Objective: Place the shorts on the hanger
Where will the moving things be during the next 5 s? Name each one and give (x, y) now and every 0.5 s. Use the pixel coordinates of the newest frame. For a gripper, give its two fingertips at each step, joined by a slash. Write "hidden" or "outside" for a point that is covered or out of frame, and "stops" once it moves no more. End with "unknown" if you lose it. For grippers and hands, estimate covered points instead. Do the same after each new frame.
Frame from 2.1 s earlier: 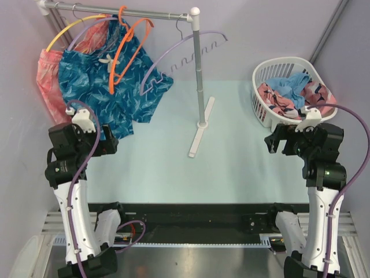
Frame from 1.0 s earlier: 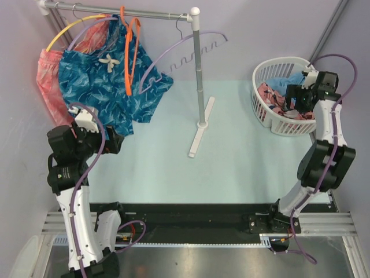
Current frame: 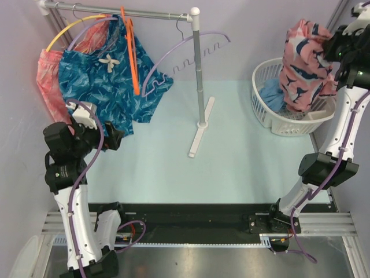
pink shorts with navy shark print: (305, 66) (308, 58) (259, 123) (239, 153) (228, 166) (226, 167) (223, 171) (222, 171) (222, 171) (222, 171) (215, 164)
robot's left gripper: (102, 127)/(123, 131) (104, 124)/(125, 129) (112, 131)/(132, 143) (120, 140)/(137, 156) (130, 150)/(142, 169) (157, 164)/(159, 185) (159, 160)/(163, 180) (174, 165)/(175, 185) (197, 145)/(200, 160) (194, 147)/(195, 153) (204, 110)/(204, 110)
robot's right gripper: (326, 44)/(326, 44) (342, 9)/(342, 9) (267, 93)/(267, 93) (225, 127)/(230, 120) (229, 149)/(241, 131) (230, 153)/(239, 142) (224, 180)/(224, 180) (235, 206)/(235, 206) (235, 200)/(235, 200) (238, 194)/(238, 194) (240, 182)/(240, 182)

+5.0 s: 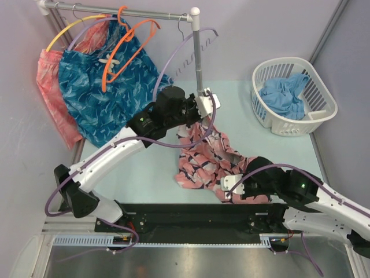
pink shorts with navy shark print: (215, 164) (214, 159) (216, 171) (218, 176) (219, 176) (216, 175) (213, 174) (210, 173) stops
robot's left gripper: (204, 110)/(204, 110) (240, 93)/(240, 94) (212, 115)/(216, 136) (180, 157)/(182, 179) (202, 165)/(205, 184) (201, 174)/(201, 176) (196, 137)/(196, 137) (173, 184)/(173, 184) (166, 174)/(167, 187) (167, 171)/(167, 187) (178, 173)/(176, 192)
robot's right gripper: (240, 182)/(240, 182) (197, 180)/(197, 180) (196, 188)/(187, 166) (239, 173)/(239, 150) (248, 167)/(256, 153) (249, 163)/(249, 163) (264, 110)/(264, 110) (235, 155)/(244, 143) (222, 176)/(228, 163) (224, 173)/(224, 173) (232, 177)/(232, 177)

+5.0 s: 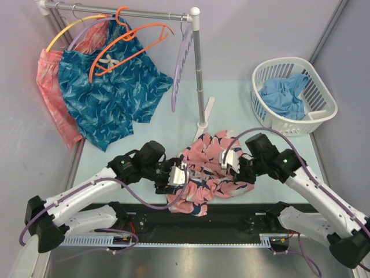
pink shorts with navy shark print: (209, 173) (206, 173) (193, 149) (186, 128) (190, 160) (190, 168) stops
robot's left gripper: (179, 173)/(176, 191) (180, 178)/(180, 180) (167, 108)/(167, 108) (156, 113)/(156, 113) (163, 148)/(163, 148) (164, 177)/(163, 194) (137, 107)/(152, 128) (128, 75)/(147, 88) (103, 51)/(126, 64) (93, 43)/(115, 55) (112, 63)/(119, 67)
robot's right gripper: (234, 179)/(234, 179) (241, 185)/(241, 185) (240, 91)/(240, 91) (236, 100)/(236, 100) (223, 130)/(223, 130) (221, 182)/(219, 171) (230, 168)/(236, 145) (235, 152)/(250, 132) (230, 151)/(245, 133) (230, 151)/(245, 133) (233, 142)/(251, 127)

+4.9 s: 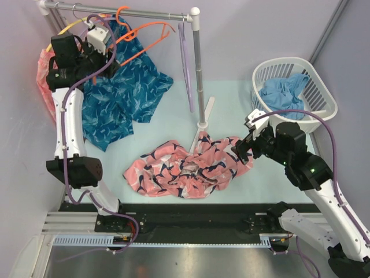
orange plastic hanger: (129, 45) (125, 50) (117, 71) (114, 120) (146, 150) (177, 160) (190, 161) (214, 166) (222, 165) (224, 162) (220, 163)
robot's left gripper: (108, 59)/(120, 65) (109, 56)/(110, 56) (102, 66)/(103, 67) (99, 129)/(100, 130) (121, 156)/(122, 158) (155, 167)/(155, 168) (162, 163)/(163, 164) (160, 163)/(163, 177) (165, 177)/(164, 189) (165, 180)/(165, 180) (166, 176)/(166, 176)
robot's right gripper: (232, 148)/(248, 131) (233, 137)/(251, 122) (233, 135)/(252, 120) (230, 140)/(246, 122) (212, 157)/(221, 134) (191, 162)/(196, 138) (194, 157)/(194, 155) (215, 160)/(215, 160) (226, 164)/(226, 164) (227, 158)/(227, 158) (224, 163)/(224, 163)

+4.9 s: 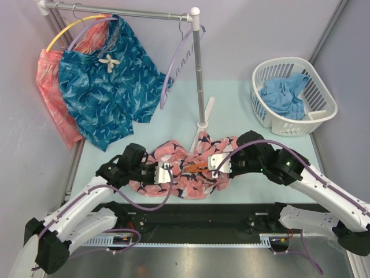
orange plastic hanger: (222, 163) (215, 162) (208, 162) (204, 162) (201, 156) (198, 153) (197, 151) (195, 150) (194, 149) (189, 145) (183, 145)
robot's left gripper: (165, 179)/(165, 179) (164, 173)/(164, 173) (163, 164)/(164, 172) (167, 169)/(167, 175) (167, 171)/(168, 173) (166, 169)/(167, 171) (165, 168)/(165, 169) (164, 167)/(165, 169) (163, 166)/(163, 168) (161, 165)/(162, 167) (154, 161)/(155, 163)
robot's right gripper: (226, 161)/(226, 161) (215, 160)/(215, 160) (206, 161)/(206, 161) (201, 160)/(201, 160) (214, 168)/(217, 149) (213, 184)/(212, 174) (208, 182)/(207, 168) (207, 180)/(207, 166) (221, 163)/(222, 156) (228, 156)/(228, 156) (241, 151)/(241, 151)

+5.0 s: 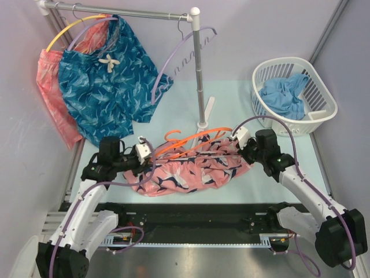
orange plastic hanger: (183, 145) (187, 154) (190, 151) (190, 150) (187, 148) (186, 150) (184, 152) (183, 153) (182, 154) (179, 156) (177, 157)
robot's left gripper: (153, 161)/(154, 163) (152, 165)/(153, 167) (151, 157)/(152, 159) (151, 156)/(152, 158) (149, 157)/(149, 159) (148, 159)/(149, 161) (146, 158)/(147, 161) (156, 155)/(157, 161) (154, 156)/(154, 159) (145, 167)/(145, 170) (146, 167)/(147, 170)
robot's right gripper: (241, 151)/(241, 151) (243, 150)/(243, 150) (244, 146)/(244, 146) (229, 146)/(237, 133) (216, 150)/(223, 128) (200, 159)/(202, 139) (186, 152)/(186, 152) (185, 154)/(185, 153) (185, 153)/(185, 152) (174, 160)/(173, 158) (179, 161)/(178, 149)

